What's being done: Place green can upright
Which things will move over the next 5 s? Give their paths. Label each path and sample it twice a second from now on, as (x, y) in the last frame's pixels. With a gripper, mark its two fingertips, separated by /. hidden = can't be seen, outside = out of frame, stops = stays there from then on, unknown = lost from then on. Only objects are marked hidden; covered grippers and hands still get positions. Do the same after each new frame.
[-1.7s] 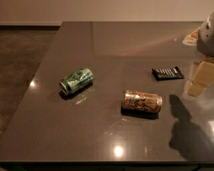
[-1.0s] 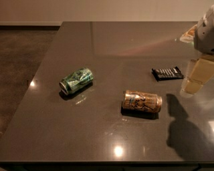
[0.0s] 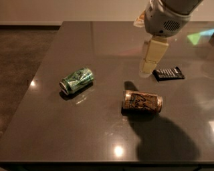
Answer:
robot gripper: (144, 75)/(135, 24) (133, 77)/(118, 31) (121, 79)/(101, 37) (112, 81)/(85, 43) (106, 84)/(76, 51) (102, 88)/(69, 59) (98, 92)/(64, 65) (95, 95)/(61, 68) (89, 94)/(66, 72) (84, 91)/(71, 75) (84, 88)/(72, 72)

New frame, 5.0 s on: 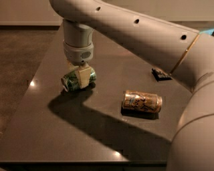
green can: (79, 79) (76, 74) (74, 69) (72, 65) (69, 64) (65, 65) (62, 65) (60, 66) (59, 67) stops
robot gripper: (84, 88)/(72, 72) (80, 82)/(71, 68) (76, 77)/(70, 63) (71, 73)/(68, 60) (66, 72)/(65, 60) (61, 72)/(61, 60) (58, 72)/(59, 60) (55, 72)/(57, 60) (54, 73)/(56, 61) (53, 74)/(55, 62) (53, 74)/(55, 62)

